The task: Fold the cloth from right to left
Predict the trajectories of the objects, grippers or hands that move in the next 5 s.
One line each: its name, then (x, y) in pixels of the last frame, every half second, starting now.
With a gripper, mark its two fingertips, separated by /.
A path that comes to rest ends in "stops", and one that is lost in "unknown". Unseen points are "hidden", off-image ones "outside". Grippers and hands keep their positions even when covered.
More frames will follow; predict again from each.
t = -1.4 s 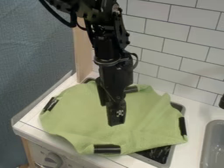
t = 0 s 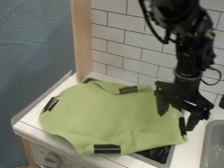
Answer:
green cloth: (111, 117) (111, 117) (111, 117) (112, 117) (113, 117) (112, 117) (109, 117) (106, 117) (103, 117) (101, 117) (100, 117)
black robot gripper: (161, 115)/(189, 130) (169, 121)/(196, 134) (171, 129)/(198, 141) (175, 130)/(193, 139) (183, 135)/(189, 137) (180, 132)/(186, 134) (166, 118)/(172, 120) (152, 105)/(157, 107) (127, 106)/(131, 107) (109, 114)/(113, 114) (104, 118)/(111, 121)

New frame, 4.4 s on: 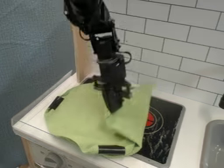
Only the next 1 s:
black robot gripper: (111, 111)/(114, 112) (105, 120)/(110, 121) (99, 112)/(113, 118)

